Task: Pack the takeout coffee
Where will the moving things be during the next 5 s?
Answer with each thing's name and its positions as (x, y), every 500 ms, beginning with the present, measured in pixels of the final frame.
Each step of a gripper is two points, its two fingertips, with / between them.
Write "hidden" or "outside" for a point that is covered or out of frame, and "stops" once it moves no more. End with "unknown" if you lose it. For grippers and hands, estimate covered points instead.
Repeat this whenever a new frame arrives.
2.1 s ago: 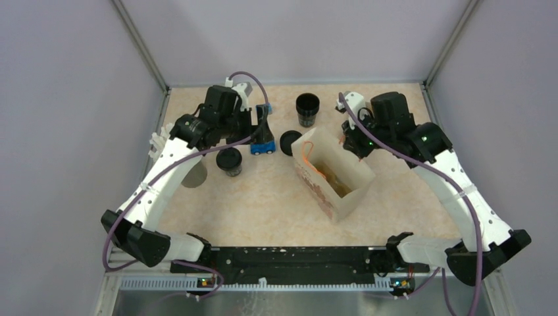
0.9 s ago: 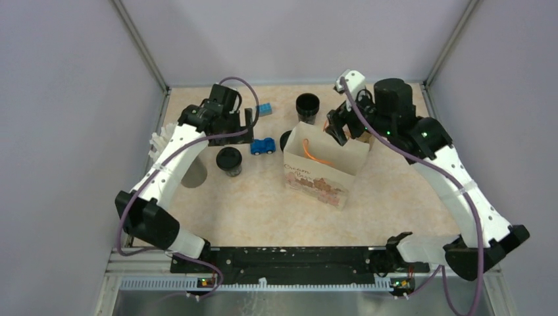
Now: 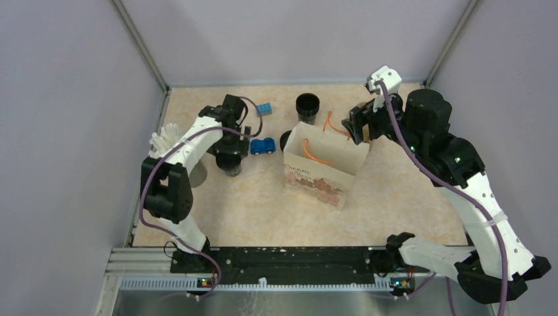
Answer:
black lidded coffee cup: (229, 161) (237, 173) (253, 200) (261, 206) (271, 210) (280, 209) stops
robot's left gripper: (217, 156)/(240, 158) (226, 163)/(247, 164) (242, 191)/(264, 193) (249, 199)/(272, 201) (255, 202)/(280, 202) (256, 202)/(282, 202) (251, 166)/(278, 163) (200, 137)/(228, 128) (188, 142)/(217, 133) (192, 139)/(221, 131) (197, 139)/(226, 131)
robot's right gripper: (343, 120)/(365, 104) (343, 119)/(365, 103) (341, 119)/(363, 102) (341, 118)/(363, 101) (347, 119)/(370, 102) (347, 120)/(369, 103) (321, 129)/(335, 118) (266, 189)/(277, 170) (275, 199)/(287, 178) (279, 207)/(290, 186) (275, 210)/(286, 189)

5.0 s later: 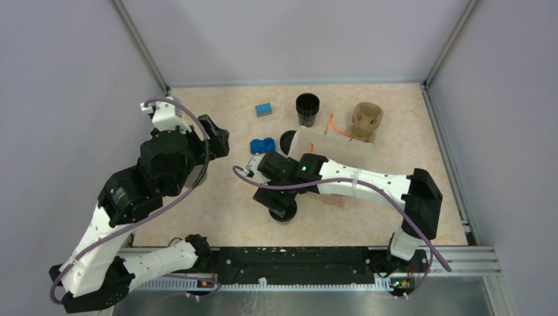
black lidded coffee cup: (282, 209) (282, 209) (283, 209) (284, 208) (280, 202) (282, 160) (311, 125) (334, 138) (335, 150) (328, 158) (320, 163)
robot's left gripper: (197, 139)/(226, 131) (197, 139)/(227, 132) (198, 139)/(228, 133) (199, 140)/(228, 133) (200, 141)/(229, 135) (213, 132)/(242, 126) (238, 122)/(266, 119) (278, 135)/(304, 136) (280, 136)/(303, 138) (290, 136)/(301, 138) (298, 139)/(298, 139)
robot's right gripper: (275, 211)/(286, 189) (277, 217)/(287, 196) (277, 216)/(288, 195) (279, 215)/(289, 195) (278, 214)/(288, 195) (273, 162)/(290, 144) (309, 127)/(333, 112) (343, 149)/(366, 134) (338, 157)/(360, 141) (325, 165)/(344, 146) (316, 172)/(331, 151)

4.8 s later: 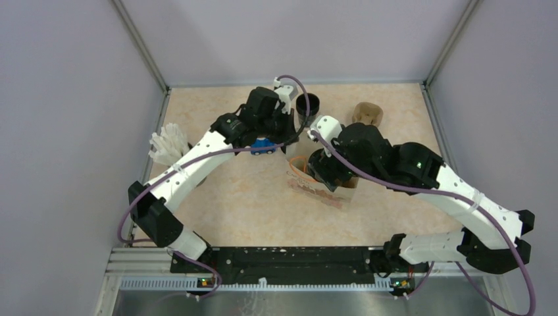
paper bag with orange handles: (324, 170) (317, 168) (310, 168) (308, 172) (308, 173) (310, 170) (309, 179) stops
robot's left gripper: (298, 138)/(298, 138) (290, 141)/(290, 141) (284, 142)/(289, 145) (269, 151)/(285, 157) (275, 155)/(279, 156) (281, 153)/(281, 153) (271, 161)/(284, 168) (264, 178)/(278, 186) (272, 182)/(275, 184) (274, 184)/(274, 184) (275, 189)/(275, 189)
robot's right gripper: (319, 174)/(335, 153) (313, 165)/(328, 144) (312, 185)/(321, 162) (313, 192)/(319, 168) (315, 190)/(319, 167) (309, 179)/(312, 155) (312, 191)/(312, 167) (318, 198)/(317, 175) (320, 200)/(320, 176) (319, 191)/(317, 169) (313, 190)/(308, 169)

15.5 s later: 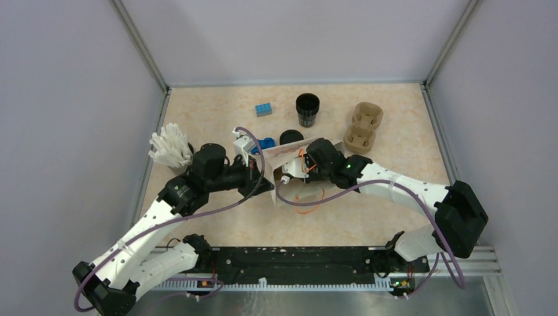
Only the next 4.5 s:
robot's left gripper: (274, 186)/(274, 186) (275, 181)/(275, 181) (277, 172)/(277, 172) (278, 170)/(278, 170) (276, 166)/(276, 166) (274, 163)/(276, 164) (259, 143)/(279, 149) (228, 118)/(257, 122) (173, 130)/(197, 123) (173, 141)/(182, 136)
robot's right gripper: (317, 167)/(317, 159) (320, 172)/(319, 163) (316, 169)/(316, 160) (310, 166)/(310, 156) (306, 154)/(307, 145) (308, 152)/(311, 140) (307, 142)/(317, 127) (301, 123)/(326, 105) (303, 129)/(328, 114) (312, 138)/(337, 121)

